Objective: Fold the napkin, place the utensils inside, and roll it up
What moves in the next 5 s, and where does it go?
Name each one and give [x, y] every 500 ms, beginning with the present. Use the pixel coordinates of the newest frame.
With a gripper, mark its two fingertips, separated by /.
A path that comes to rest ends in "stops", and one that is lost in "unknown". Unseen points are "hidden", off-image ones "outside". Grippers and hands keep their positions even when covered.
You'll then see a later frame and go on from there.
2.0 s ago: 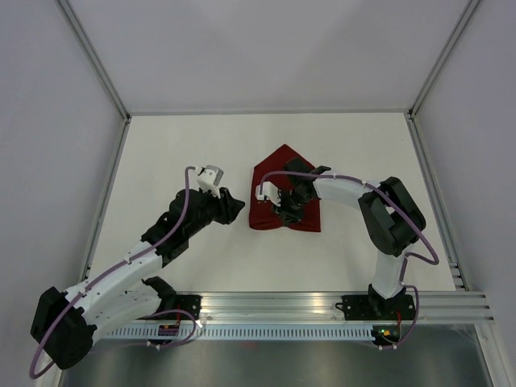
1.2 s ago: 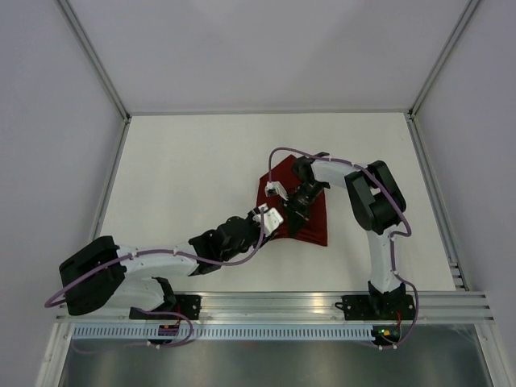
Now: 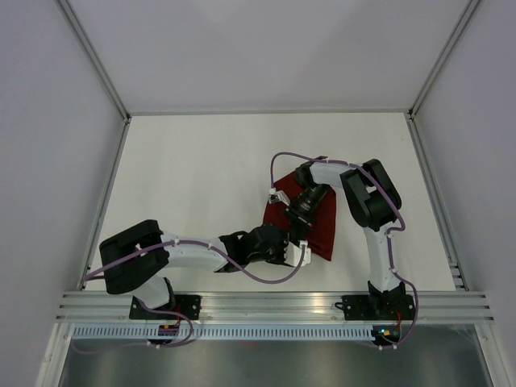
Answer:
robot's left gripper: [289, 235]/[289, 251] [290, 232]/[289, 248] [290, 241]/[290, 243] [294, 245]/[294, 245] [294, 241]/[294, 241] [294, 238]/[294, 238] [297, 238]/[297, 238] [296, 242]/[296, 242] stops
robot's right gripper: [295, 245]/[295, 244] [296, 246]/[296, 245] [296, 247]/[296, 246] [299, 249]/[300, 246] [304, 233]/[307, 227] [321, 205]/[325, 198] [323, 218]/[328, 205] [309, 244]/[310, 230] [306, 244]/[307, 229] [306, 253]/[305, 239] [304, 249]/[303, 236]

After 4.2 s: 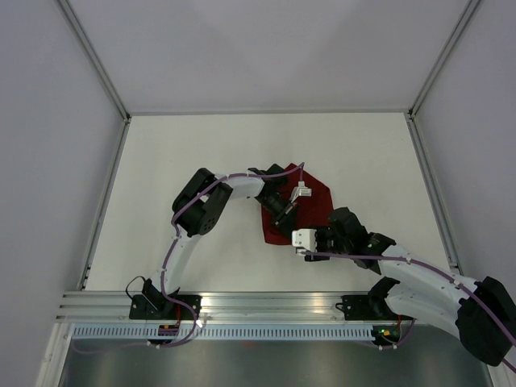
dark red napkin: [297, 210] [296, 210] [294, 210] [293, 210] [289, 210] [286, 211] [284, 212] [287, 219] [293, 224] stops
robot's left gripper: [295, 243]/[295, 243] [294, 243]/[294, 243] [294, 243]/[294, 243] [292, 244]/[292, 244] [290, 242]/[291, 242] [288, 231]/[289, 232] [271, 199]/[273, 200] [249, 157]/[252, 158] [271, 194]/[272, 196] [290, 241]/[291, 245] [290, 250]/[291, 259]
robot's right gripper: [306, 250]/[305, 234] [305, 251]/[304, 236] [304, 251]/[303, 237] [299, 244]/[298, 235] [296, 241]/[296, 238] [296, 241]/[295, 239] [292, 243]/[291, 241] [289, 251]/[289, 250] [294, 254]/[294, 253] stops

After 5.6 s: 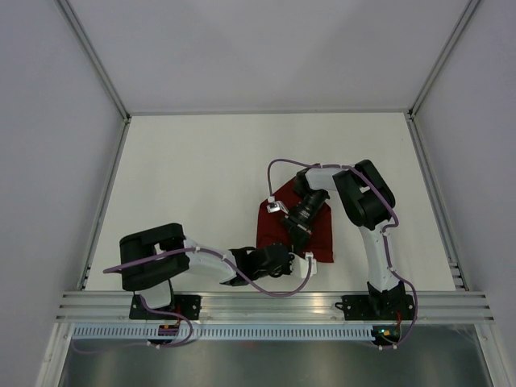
dark red napkin: [295, 225] [294, 223] [295, 220] [293, 217] [291, 217] [289, 217] [285, 216] [280, 215] [280, 215] [287, 216] [292, 218]
robot's left gripper: [291, 250]/[292, 254] [295, 253]/[295, 253] [296, 249]/[296, 249] [295, 242]/[295, 242] [295, 242]/[295, 242] [293, 241]/[293, 243] [283, 224]/[285, 229] [260, 200]/[265, 205] [245, 182]/[251, 185] [267, 197]/[272, 203] [281, 231]/[283, 243]
robot's right gripper: [295, 254]/[295, 254] [297, 254]/[298, 253] [307, 231]/[308, 227] [323, 229]/[325, 219] [309, 250]/[308, 234] [304, 242]/[304, 238] [298, 242]/[298, 238] [292, 243]/[291, 241] [290, 244]/[290, 242] [292, 246]/[292, 245] [296, 248]/[296, 247]

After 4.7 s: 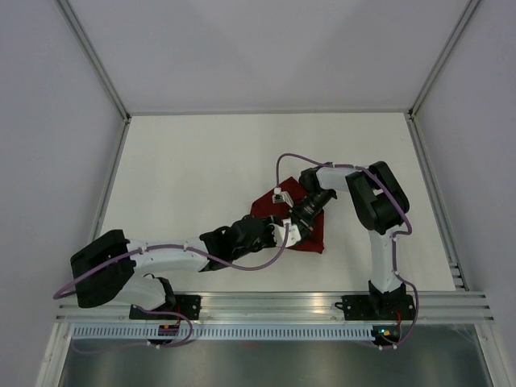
dark red napkin: [289, 217] [293, 219] [297, 221] [298, 222] [298, 222] [301, 221] [304, 220] [305, 220] [306, 223] [306, 227] [305, 230]
robot's left gripper: [277, 219]/[280, 228] [281, 238]/[282, 251] [287, 239]/[287, 249] [289, 237]/[289, 249] [293, 236]/[292, 248] [296, 244]/[296, 244] [301, 243]/[301, 243] [304, 242]/[304, 242] [306, 243]/[306, 243] [305, 252]/[305, 252] [305, 251]/[305, 251]
robot's right gripper: [294, 247]/[294, 246] [297, 249]/[297, 248] [300, 250]/[300, 249] [300, 250]/[301, 250] [300, 250]/[301, 250] [303, 250]/[304, 249] [311, 233]/[314, 229] [328, 205]/[332, 199] [331, 220]/[336, 210] [318, 243]/[320, 228] [312, 251]/[312, 236]

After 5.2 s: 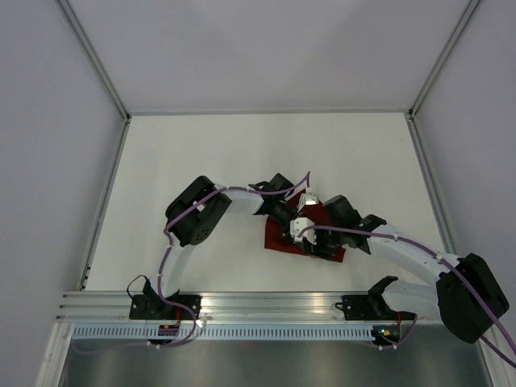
dark red napkin: [305, 230] [300, 227] [297, 224] [293, 222] [291, 221] [292, 222] [294, 223] [297, 225] [298, 225] [299, 222] [298, 220]
robot's left gripper: [304, 250]/[304, 250] [304, 249]/[304, 249] [297, 242]/[299, 244] [276, 209]/[281, 212] [242, 160]/[251, 165] [275, 208]/[282, 218] [289, 235]/[291, 251] [293, 236]/[296, 249] [297, 243]/[298, 247] [300, 236]/[301, 239] [297, 231]/[298, 234]
robot's right gripper: [310, 256]/[310, 241] [307, 252]/[307, 248] [303, 248]/[303, 243] [301, 246]/[301, 242] [298, 244]/[297, 241] [298, 246]/[298, 244] [299, 248]/[300, 247] [300, 249]/[301, 248] [303, 249]/[303, 248] [308, 241]/[308, 235] [319, 229]/[321, 217]

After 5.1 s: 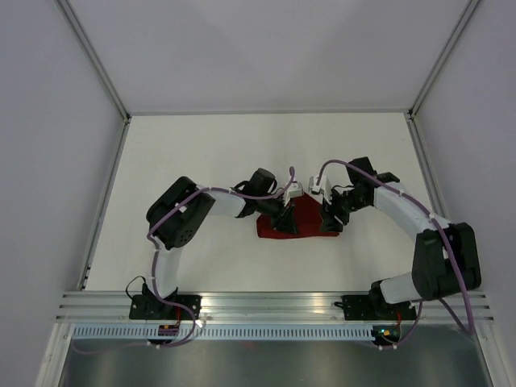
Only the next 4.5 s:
robot's left gripper: [297, 231]/[297, 233] [297, 230]/[297, 232] [296, 231]/[297, 232] [290, 229]/[292, 231] [277, 209]/[280, 212] [262, 198]/[268, 203] [284, 222]/[290, 235] [289, 223]/[292, 235] [292, 231]/[293, 233] [294, 229]/[295, 231]
robot's right gripper: [320, 230]/[321, 217] [308, 243]/[310, 224] [300, 236]/[301, 226] [298, 233]/[298, 228] [297, 231]/[298, 227] [297, 228]/[297, 225] [297, 228]/[297, 226] [297, 231]/[297, 229] [297, 231]/[297, 229] [301, 231]/[301, 225]

